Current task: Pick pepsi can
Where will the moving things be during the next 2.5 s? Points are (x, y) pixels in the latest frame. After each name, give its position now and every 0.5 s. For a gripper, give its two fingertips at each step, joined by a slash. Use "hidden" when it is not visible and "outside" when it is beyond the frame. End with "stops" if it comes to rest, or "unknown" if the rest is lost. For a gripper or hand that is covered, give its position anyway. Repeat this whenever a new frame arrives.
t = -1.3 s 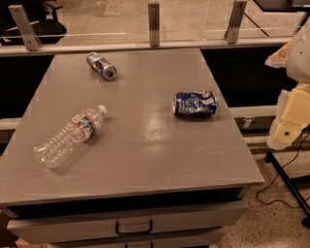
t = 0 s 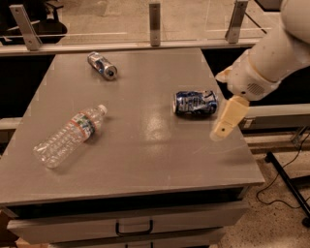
blue Pepsi can: (195, 103) (195, 103) (194, 103) (193, 104) (191, 99) (187, 93)
robot gripper: (216, 137)/(217, 77) (205, 133)/(209, 81) (197, 127)/(201, 88) (193, 120)/(195, 94) (193, 112)/(194, 89) (192, 106)/(192, 83)

